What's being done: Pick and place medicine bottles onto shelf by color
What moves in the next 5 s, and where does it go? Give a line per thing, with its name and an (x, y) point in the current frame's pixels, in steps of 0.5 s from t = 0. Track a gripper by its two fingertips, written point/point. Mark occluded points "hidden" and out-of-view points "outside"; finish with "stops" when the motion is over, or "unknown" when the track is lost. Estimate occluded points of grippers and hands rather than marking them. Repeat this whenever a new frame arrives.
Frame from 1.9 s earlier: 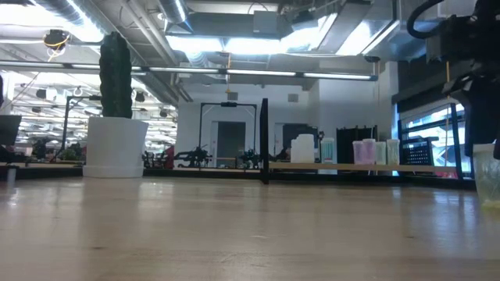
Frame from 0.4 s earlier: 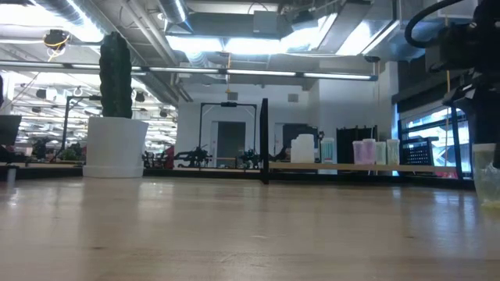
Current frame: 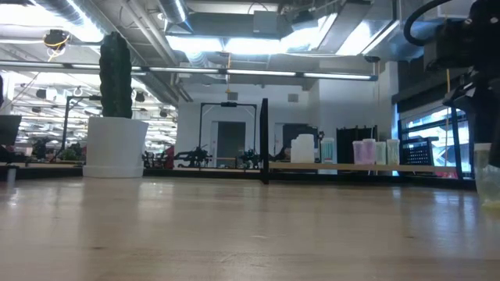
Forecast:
yellow translucent medicine bottle: (490, 175) (491, 176) (463, 123) (427, 105) (410, 117) (404, 135) (403, 139) (404, 142) stops
right gripper: (474, 164)/(493, 165) (476, 164)/(491, 165) (452, 108)/(459, 112) (416, 98)/(423, 96) (399, 115)/(407, 110) (396, 132)/(408, 123) (396, 137)/(408, 127) (397, 139)/(409, 130) stops

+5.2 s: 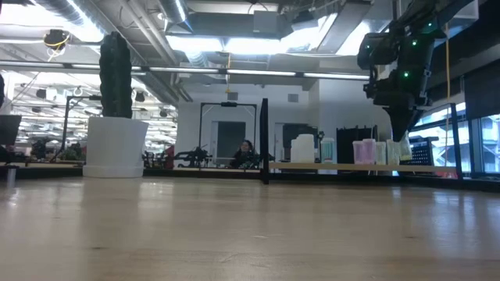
right gripper: (396, 142)/(407, 133) (396, 142)/(407, 133) (397, 142)/(408, 133) (397, 142)/(408, 133) (392, 142)/(405, 132) (388, 137)/(402, 130) (391, 135)/(400, 130) (390, 128)/(396, 125) (383, 115)/(389, 115) (377, 108)/(382, 111) (377, 127)/(382, 129)

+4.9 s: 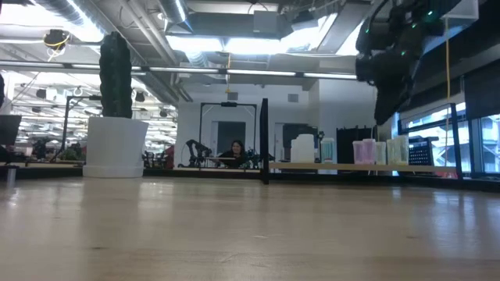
right gripper: (376, 123)/(380, 125) (382, 144)/(387, 145) (387, 144)/(391, 145) (380, 144)/(385, 144) (369, 111)/(372, 112) (348, 90)/(351, 92) outside outside outside outside outside

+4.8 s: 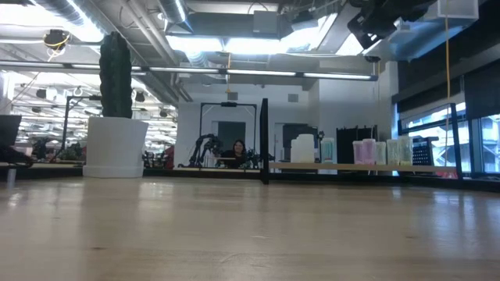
teal translucent medicine bottle: hidden hidden hidden hidden hidden hidden hidden hidden (113, 68) (223, 79) (250, 114)
left gripper: outside outside outside outside outside outside outside outside (105, 46)/(135, 46) (216, 71)/(228, 64) (245, 108)/(252, 102)

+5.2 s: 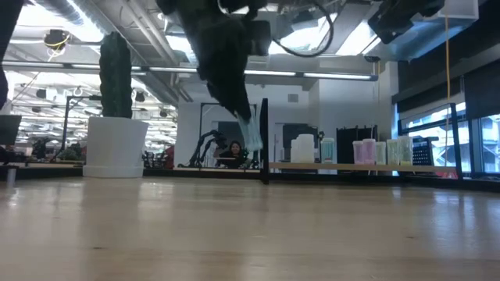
teal translucent medicine bottle: (249, 129) (241, 140) (238, 145) (229, 159) (227, 165) stops
left gripper: (245, 122)/(251, 117) (238, 129)/(243, 124) (236, 133)/(241, 128) (229, 151)/(233, 146) (227, 157)/(231, 153) (224, 155)/(232, 151) (221, 151)/(235, 146) (194, 86)/(225, 94) outside outside outside

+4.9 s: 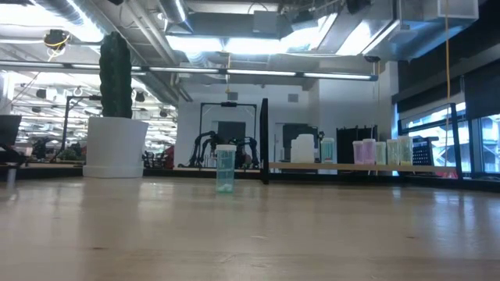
right gripper: outside (270, 16)/(303, 39) (260, 29)/(294, 48) (249, 43)/(286, 58) (239, 62)/(271, 70) (224, 104)/(232, 106) (215, 137)/(227, 141) (216, 145)/(227, 152) (218, 148)/(225, 158) (216, 151)/(222, 158) (215, 154)/(220, 157)

